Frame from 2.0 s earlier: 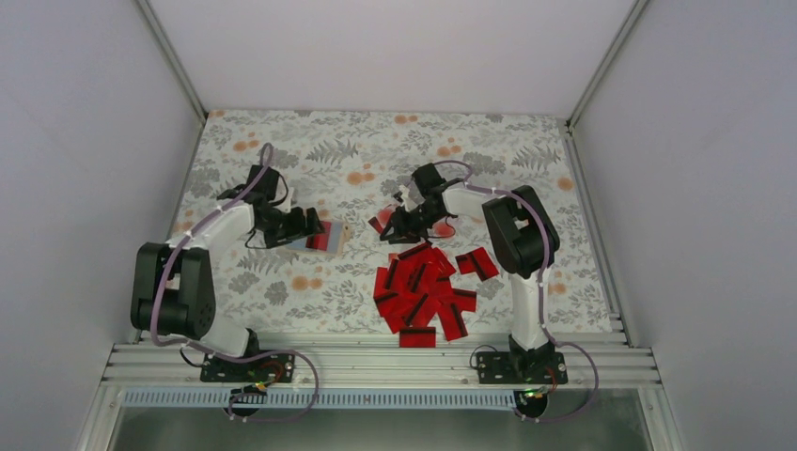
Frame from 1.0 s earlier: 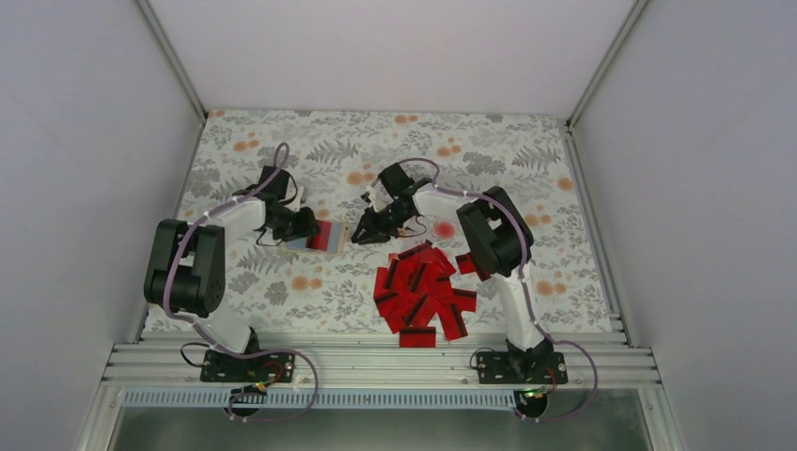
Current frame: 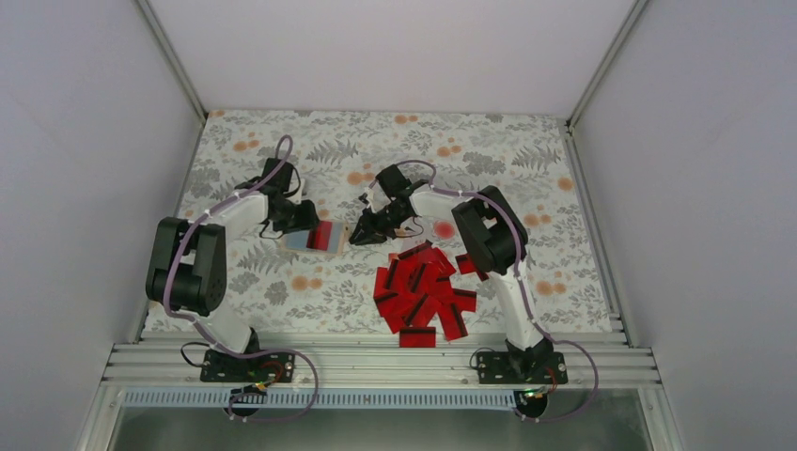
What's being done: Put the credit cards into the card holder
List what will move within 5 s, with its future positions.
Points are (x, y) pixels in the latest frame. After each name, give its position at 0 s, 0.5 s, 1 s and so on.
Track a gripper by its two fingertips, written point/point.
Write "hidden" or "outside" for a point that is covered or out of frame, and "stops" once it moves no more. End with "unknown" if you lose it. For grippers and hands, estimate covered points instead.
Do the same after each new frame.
beige card holder: (315, 237) (315, 237) (318, 236) (329, 236) (334, 237) stops
robot's left gripper: (305, 225)/(319, 223) (311, 232)/(324, 231) (322, 237)/(336, 235) (336, 235)/(349, 232) (306, 215)/(329, 209) (290, 249)/(311, 238) (300, 246)/(317, 235) (303, 244)/(318, 234) (304, 221)/(318, 213) (297, 240)/(317, 230) (308, 237)/(324, 227)
robot's right gripper: (351, 242)/(355, 244) (351, 242)/(355, 244) (351, 243)/(355, 244) (361, 238)/(365, 239) (366, 236)/(373, 237) (356, 232)/(362, 233) (338, 238)/(343, 238) stops

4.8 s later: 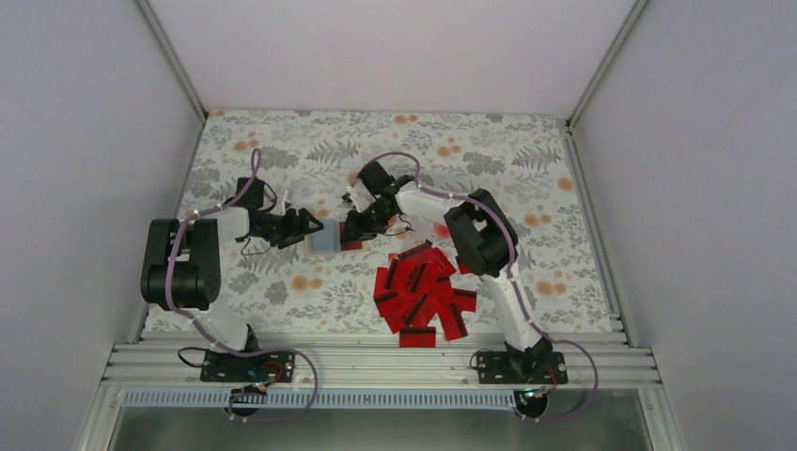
beige card holder: (335, 235) (335, 234) (343, 233) (349, 232) stops
robot's left gripper: (305, 237)/(323, 227) (313, 233)/(327, 224) (327, 223)/(340, 219) (334, 222)/(346, 219) (348, 222)/(359, 221) (340, 207)/(355, 205) (308, 233)/(319, 231) (333, 229)/(342, 228) (341, 230)/(350, 229) stops
robot's right gripper: (342, 242)/(346, 242) (343, 242)/(347, 242) (344, 241)/(347, 240) (355, 231)/(359, 230) (381, 215)/(386, 215) (395, 222)/(399, 223) (394, 224)/(399, 224) (393, 230)/(398, 231) (389, 231)/(393, 232) (383, 227)/(388, 229) (377, 228)/(381, 230)

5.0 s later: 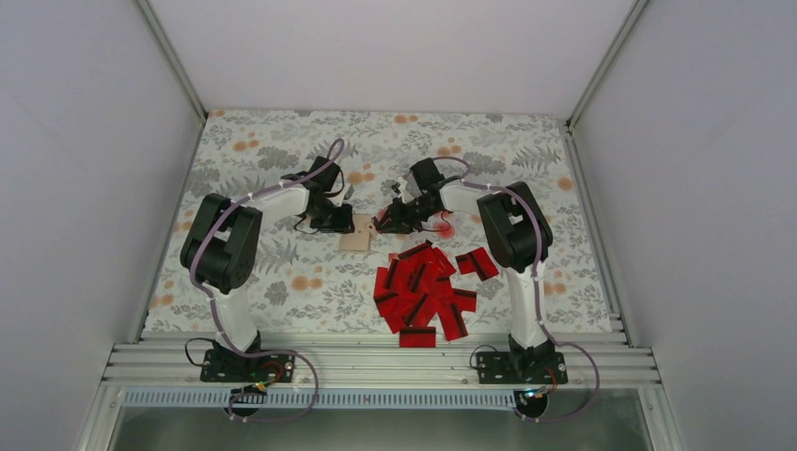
robot's right gripper: (377, 229)/(381, 231) (371, 231)/(375, 233) (369, 232)/(373, 234) (366, 232)/(370, 234) (364, 232)/(369, 234) stops

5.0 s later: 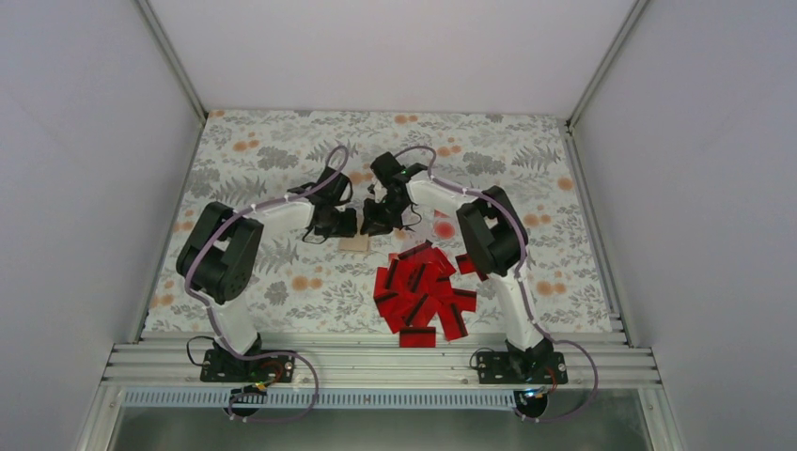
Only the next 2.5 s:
beige card holder: (354, 233) (342, 241) stops
robot's left gripper: (345, 233)/(357, 233) (325, 234)/(345, 234) (317, 229)/(339, 228) (307, 216)/(338, 215) (246, 136)/(293, 137) (205, 157)/(255, 152)
robot's right gripper: (361, 236)/(367, 237) (346, 241)/(353, 241) (343, 239)/(353, 239) (346, 212)/(366, 208) (424, 125)/(467, 121) (505, 157)/(547, 165)

